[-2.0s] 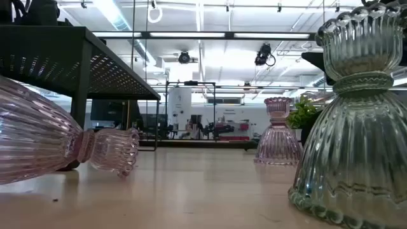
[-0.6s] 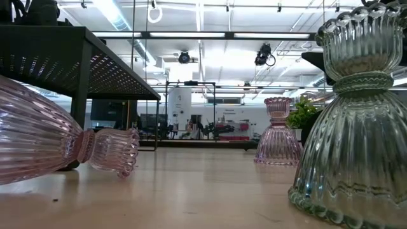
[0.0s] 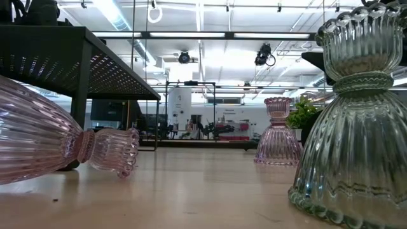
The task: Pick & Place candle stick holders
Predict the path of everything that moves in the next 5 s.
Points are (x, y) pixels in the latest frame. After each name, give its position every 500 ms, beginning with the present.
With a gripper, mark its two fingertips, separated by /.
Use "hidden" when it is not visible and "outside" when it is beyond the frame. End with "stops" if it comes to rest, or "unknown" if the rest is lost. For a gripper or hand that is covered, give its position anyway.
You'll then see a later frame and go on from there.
left gripper: (106, 42)/(102, 43) (103, 33)/(92, 38) (93, 36)/(79, 40) (83, 40)/(65, 42) (77, 42)/(57, 43) stops
right gripper: (301, 55)/(304, 55) (301, 33)/(318, 3) (295, 43)/(311, 28) (289, 53)/(305, 53) (283, 75)/(299, 84) (279, 116)/(296, 122) (275, 135)/(292, 139) (273, 137)/(290, 141) (270, 139)/(286, 143) (268, 143)/(283, 146) (268, 146)/(280, 148)

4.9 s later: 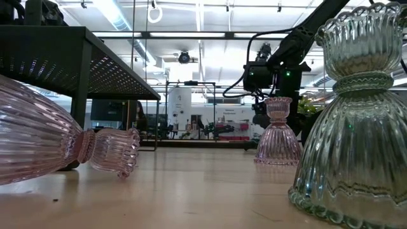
black metal candlestick: (265, 144) (266, 144) (267, 144) (250, 109) (221, 52) (188, 6) (166, 4) (162, 5) (163, 9) (164, 11) (164, 12)
left gripper: (76, 42)/(56, 43) (76, 42)/(56, 43) (75, 42)/(55, 43) (75, 42)/(55, 43) (75, 41)/(55, 43) (92, 32)/(75, 34) (103, 22)/(95, 11) (118, 12)/(111, 1) (141, 2)/(135, 0) (161, 0)/(155, 0) (165, 0)/(160, 0)
right gripper: (267, 146)/(280, 148) (269, 147)/(277, 148) (270, 147)/(275, 148) (243, 113)/(247, 114) (205, 49)/(208, 48) (170, 0)/(172, 0) (152, 0)/(154, 0) stops

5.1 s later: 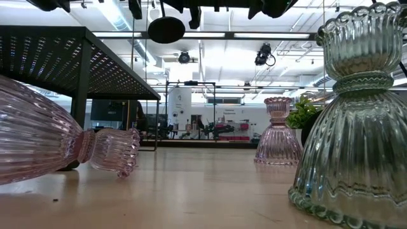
black metal candlestick: (164, 13) (150, 20) (137, 26) (123, 33) (88, 31) (83, 31) (83, 34) stops
left gripper: (165, 0)/(160, 0) (155, 5)/(151, 4) (145, 10)/(142, 8) (135, 15)/(134, 11) (99, 19)/(97, 16) (93, 29)/(90, 27) (90, 30)/(88, 28) (90, 33)/(85, 31) (89, 33)/(78, 30) (86, 33)/(70, 28) (84, 30)/(70, 21)
right gripper: (149, 0)/(151, 0) (150, 4)/(152, 0) (150, 7)/(153, 0) (151, 11)/(155, 0) (150, 13)/(154, 0) (150, 12)/(154, 0) stops

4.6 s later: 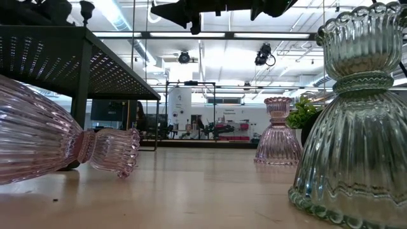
left gripper: (86, 33)/(69, 28) (84, 29)/(71, 19) (82, 26)/(72, 10) (78, 18)/(70, 3) (69, 0)/(57, 0) outside outside outside outside outside outside
right gripper: (151, 10)/(155, 0) (151, 10)/(155, 0) (151, 10)/(155, 0) (151, 12)/(152, 0) (156, 30)/(146, 10) (191, 71)/(183, 54) (244, 81)/(238, 64) (266, 94)/(259, 80) (289, 107)/(280, 96) (292, 115)/(276, 106) (285, 119)/(264, 111)

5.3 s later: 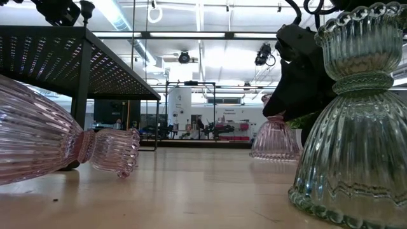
pink ribbed glass candle holder: (275, 129) (247, 72) (217, 14) hidden hidden (104, 1) (93, 1) (82, 2) (88, 1) (96, 1) (103, 2)
right gripper: (284, 120)/(264, 115) (258, 63)/(244, 56) (230, 8)/(219, 2) outside outside outside outside (93, 0)/(83, 0) (95, 0)/(85, 0) (100, 0)/(90, 0) (105, 0)/(96, 0)

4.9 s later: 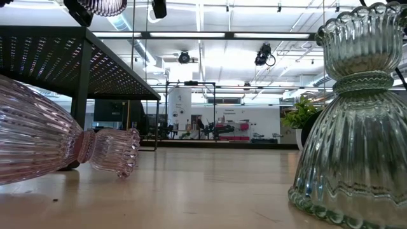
pink ribbed glass candle holder: (103, 2) (103, 3) (103, 4) (100, 8) (64, 8) (11, 6) (5, 14) (1, 18) (1, 19) (0, 20) hidden
left gripper: outside outside (116, 0)/(95, 0) (109, 0)/(88, 0) (68, 0)/(44, 0) (14, 0)/(0, 0) (5, 5)/(0, 3) (0, 8)/(0, 6) stops
right gripper: (105, 0)/(95, 0) (106, 0)/(96, 0) (107, 0)/(97, 0) (113, 0)/(104, 0) (132, 0)/(125, 0) (144, 6)/(140, 0) stops

